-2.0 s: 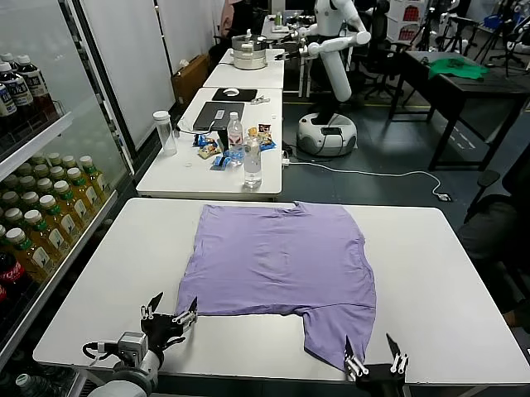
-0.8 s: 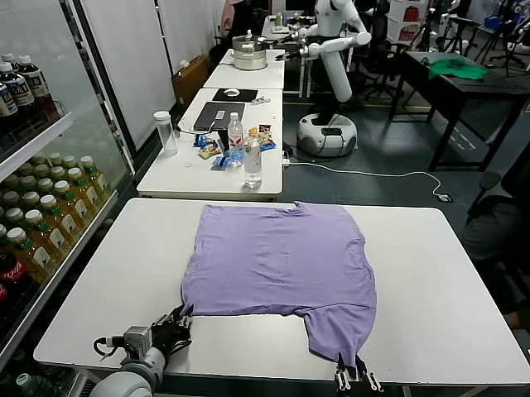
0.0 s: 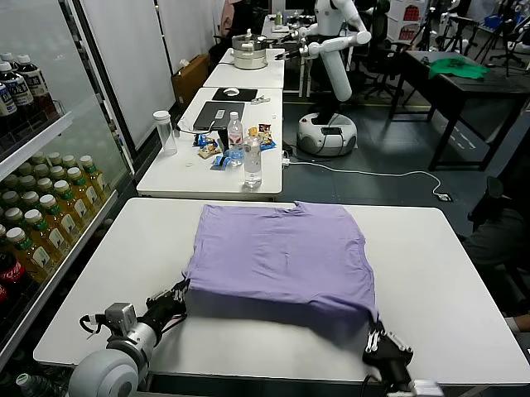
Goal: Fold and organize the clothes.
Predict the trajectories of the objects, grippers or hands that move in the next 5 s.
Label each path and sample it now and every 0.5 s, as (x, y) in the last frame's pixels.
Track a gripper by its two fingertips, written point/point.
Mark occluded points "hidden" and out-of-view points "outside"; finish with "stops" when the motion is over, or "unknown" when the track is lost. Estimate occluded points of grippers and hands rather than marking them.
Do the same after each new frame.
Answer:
purple T-shirt: (283, 259) (283, 248) (279, 241) (278, 241) (279, 241) (279, 242) (280, 242) (282, 242) (285, 251) (287, 272) (284, 291)
robot's left gripper: (186, 277)/(188, 277) (188, 262)/(190, 262) (192, 252)/(194, 252) (196, 250)/(199, 250) (187, 254)/(207, 254) (187, 264)/(216, 264) (192, 265)/(207, 265) (202, 266)/(204, 265) (197, 275)/(200, 275) (187, 307)/(189, 307) (172, 319)/(186, 319)
robot's right gripper: (376, 292)/(373, 292) (368, 255)/(365, 255) (358, 232)/(355, 232) (355, 224)/(349, 226) (372, 238)/(347, 243) (385, 265)/(354, 268) (371, 272)/(356, 273) (367, 274)/(365, 275) (376, 288)/(373, 288) (391, 325)/(388, 325) (405, 322)/(381, 326)

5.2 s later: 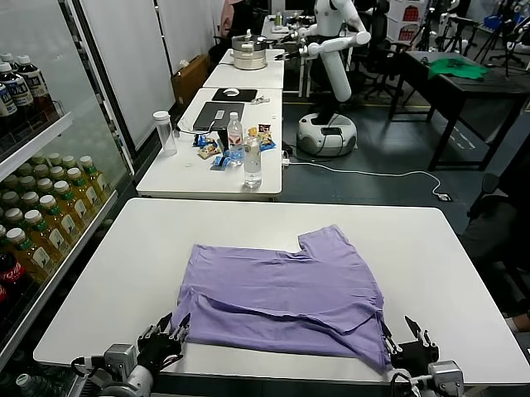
purple T-shirt: (283, 298) (283, 298) (282, 298) (282, 298) (282, 298) (282, 297) (283, 300) (283, 305) (283, 311) stops
robot's left gripper: (168, 315)/(190, 316) (165, 282)/(197, 282) (176, 252)/(205, 252) (183, 247)/(211, 248) (190, 249)/(209, 250) (198, 252)/(201, 252) (199, 249)/(200, 249) (192, 259)/(193, 259) (191, 273)/(196, 274) (179, 279)/(203, 280) (176, 293)/(208, 293)
robot's right gripper: (403, 313)/(372, 318) (374, 270)/(342, 274) (354, 232)/(326, 235) (350, 229)/(324, 231) (341, 234)/(327, 235) (336, 237)/(334, 237) (346, 231)/(344, 231) (363, 252)/(360, 253) (370, 273)/(366, 273) (391, 280)/(366, 282) (400, 288)/(365, 291)

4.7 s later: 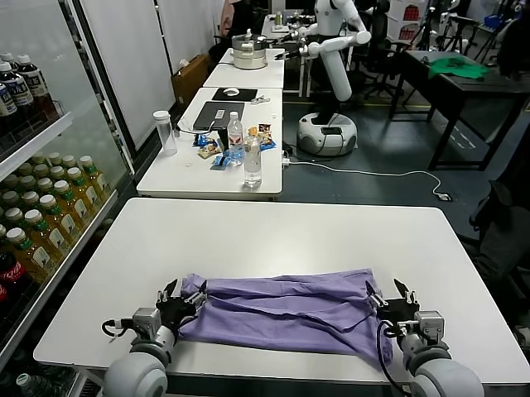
purple T-shirt: (284, 314) (281, 313) (259, 307) (237, 300) (242, 298) (260, 299) (263, 303) (263, 303) (263, 303) (259, 302) (246, 298)
robot's left gripper: (174, 284)/(205, 285) (177, 294)/(202, 294) (175, 291)/(181, 291) (136, 263)/(138, 263) (206, 253)/(208, 252) (263, 261)/(267, 261) (274, 261)/(294, 259) (217, 271)/(248, 271) (204, 288)/(235, 290) (212, 293)/(227, 293) (206, 283)/(208, 282)

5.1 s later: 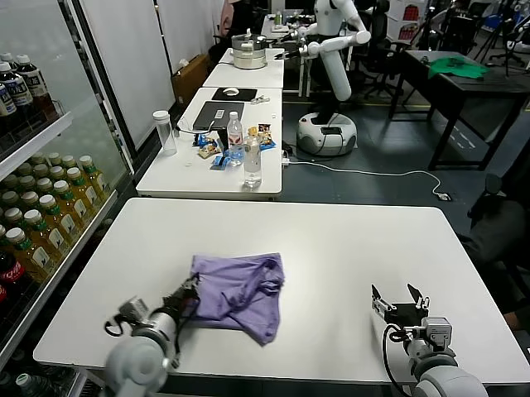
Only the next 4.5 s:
purple T-shirt: (237, 295) (149, 261) (190, 271) (239, 279) (249, 280) (249, 280) (253, 279) (272, 270) (301, 265) (318, 262)
robot's left gripper: (197, 277)/(199, 276) (130, 229)/(132, 227) (209, 239)/(211, 239) (280, 255)/(290, 257) (254, 252)/(285, 259) (163, 259)/(198, 258) (141, 264)/(178, 260) (142, 265)/(179, 262) (151, 264)/(187, 263) (153, 263)/(189, 262)
robot's right gripper: (407, 287)/(372, 288) (404, 287)/(369, 288) (407, 284)/(371, 285) (410, 277)/(373, 278) (383, 272)/(348, 274) (321, 273)/(291, 276) (301, 276)/(277, 278) (314, 269)/(308, 270) (360, 254)/(348, 257) (391, 244)/(360, 249)

